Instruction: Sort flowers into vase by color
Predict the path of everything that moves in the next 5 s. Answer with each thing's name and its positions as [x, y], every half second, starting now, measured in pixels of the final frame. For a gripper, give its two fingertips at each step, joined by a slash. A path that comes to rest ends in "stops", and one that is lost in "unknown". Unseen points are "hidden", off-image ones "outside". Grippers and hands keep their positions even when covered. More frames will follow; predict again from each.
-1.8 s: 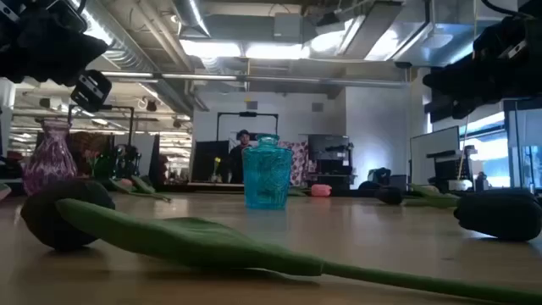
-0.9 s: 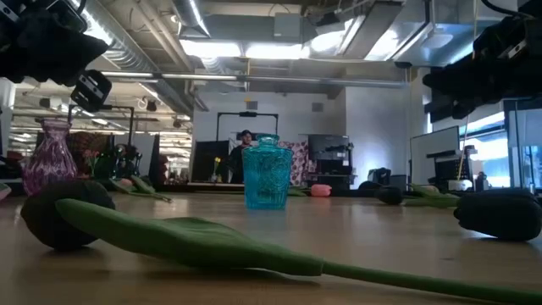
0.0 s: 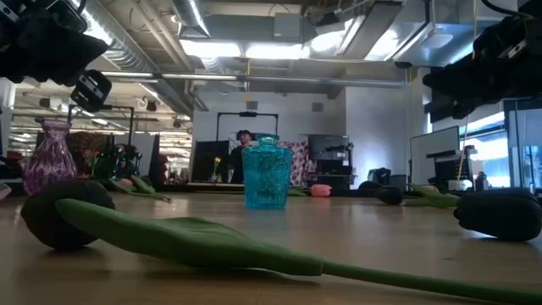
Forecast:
black tulip: [425, 200] [425, 200] [425, 200] [425, 200] [421, 198] [356, 98] [299, 34] [284, 39] [289, 47] [299, 56] [305, 61]
robot's left gripper: [101, 46]/[101, 46] [101, 46]/[101, 46] [101, 46]/[101, 46] [101, 46]/[101, 46] [101, 46]/[101, 46] [101, 46]/[101, 46] [108, 40]/[108, 40] [108, 33]/[108, 33] outside outside outside
robot's right gripper: [425, 84]/[424, 85] [423, 79]/[422, 80] [420, 160]/[421, 160] [421, 208]/[428, 206] [421, 208]/[422, 208] [333, 101]/[333, 102] outside outside [268, 22]/[275, 32] [313, 19]/[323, 32] [361, 37]/[364, 53]

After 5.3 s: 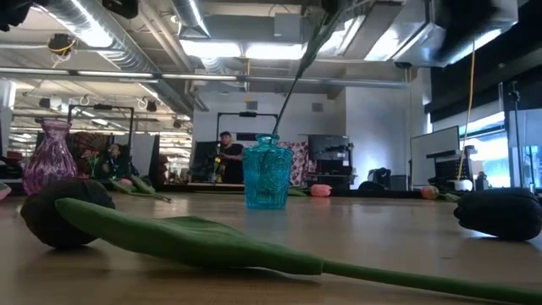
black tulip: [503, 214] [503, 214] [467, 152] [385, 97] [272, 48] [248, 35] [249, 37] [251, 42] [252, 48] [250, 55] [244, 56]
robot's right gripper: [474, 28]/[455, 64] outside [510, 216]/[509, 215] outside outside outside outside outside outside [264, 3]/[283, 21] outside

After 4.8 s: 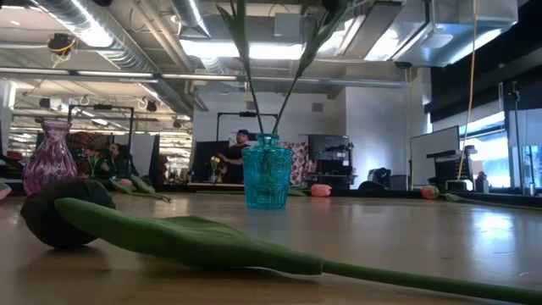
black tulip: [207, 246] [207, 246] [207, 246] [205, 250] [182, 183] hidden [280, 38] [266, 47] [260, 49] [250, 53] [263, 55]
robot's left gripper: outside outside [142, 31]/[129, 19] [142, 30]/[130, 18] [146, 2]/outside [128, 5]/outside [130, 23]/[115, 11] [132, 26]/[118, 13] [135, 28]/[122, 16] [140, 31]/[128, 20] [166, 78]/[166, 73]
robot's right gripper: outside outside [172, 74]/[211, 103] [126, 242]/[161, 232] [141, 134]/[144, 135] outside outside outside outside outside outside

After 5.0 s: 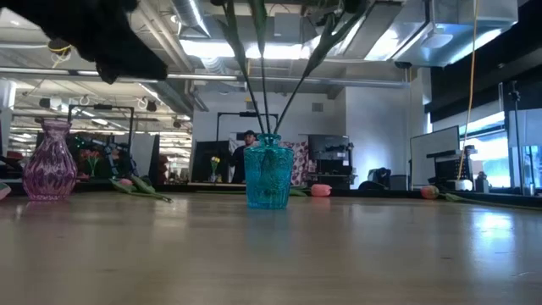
black tulip: [146, 188] [146, 188] [146, 188] [146, 188] [146, 188] [150, 189] [170, 136] [136, 58] hidden [137, 34] [152, 42]
robot's left gripper: [166, 78]/[166, 73] [151, 124]/[157, 123] [146, 150]/[154, 150] [139, 173]/[148, 173] [143, 180]/[152, 179] [144, 194]/[153, 193] [180, 150]/[180, 150] [173, 26]/[173, 26] outside outside outside

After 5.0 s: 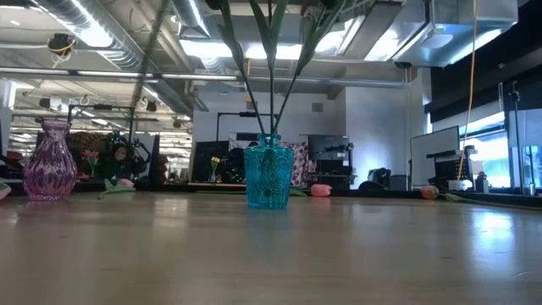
black tulip: [271, 58] [271, 58] [271, 58] [266, 58] [263, 58] [263, 58] [252, 59] [245, 59] stops
black tulip: [152, 42] hidden [277, 38] [269, 41] [273, 45] [276, 47] [273, 48] [264, 51] [256, 54] stops
robot's left gripper: outside outside outside outside outside outside outside [159, 57]/[158, 44] [155, 126]/[162, 123] [120, 172]/[137, 173] [114, 187]/[129, 188]
robot's right gripper: outside outside outside outside outside outside outside outside/[275, 3] outside outside/[309, 10] outside

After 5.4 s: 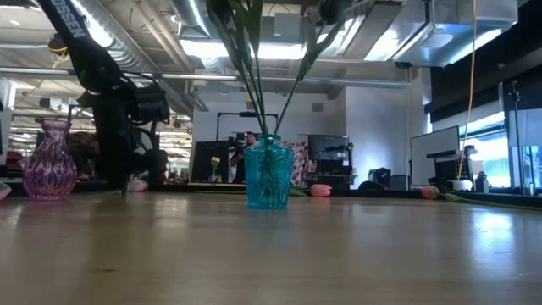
pink tulip: [130, 187] [122, 116] [114, 44] [117, 32] [118, 33] [118, 34] [119, 36] [118, 37] [94, 26] [48, 11] hidden
robot's left gripper: [126, 192]/[127, 192] [180, 106]/[181, 106] outside [135, 8]/[135, 8] [134, 17]/[134, 17] [131, 21]/[131, 20] [131, 17]/[131, 17] [135, 27]/[135, 27] outside outside outside

